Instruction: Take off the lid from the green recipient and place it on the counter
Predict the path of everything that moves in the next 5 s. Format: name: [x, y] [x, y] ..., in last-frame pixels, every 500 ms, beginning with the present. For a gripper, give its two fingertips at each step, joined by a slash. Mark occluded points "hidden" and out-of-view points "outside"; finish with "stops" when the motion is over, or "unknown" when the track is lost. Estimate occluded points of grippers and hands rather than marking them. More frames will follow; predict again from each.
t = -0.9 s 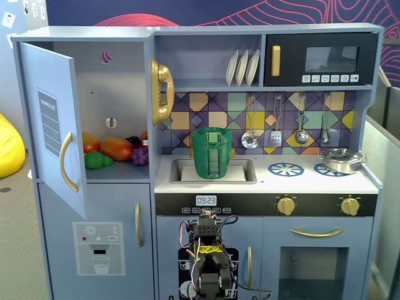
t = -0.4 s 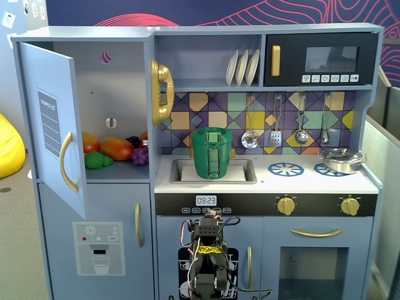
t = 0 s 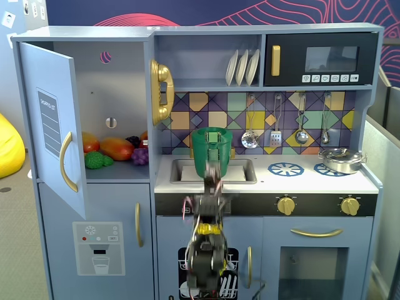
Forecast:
green lid: [212, 136] [212, 136] [212, 136] [212, 135] [207, 118] [270, 116] [281, 150] [282, 160] [282, 169] [281, 174] [281, 174]
black robot gripper: [210, 186]/[216, 186] [207, 141]/[219, 142] [207, 137]/[220, 137] [208, 133]/[218, 134] [202, 119]/[212, 119] [260, 121]/[269, 123] [272, 154]/[281, 157] [271, 163]/[282, 166] [270, 171]/[283, 175] [257, 164]/[270, 167] [222, 196]/[230, 197]

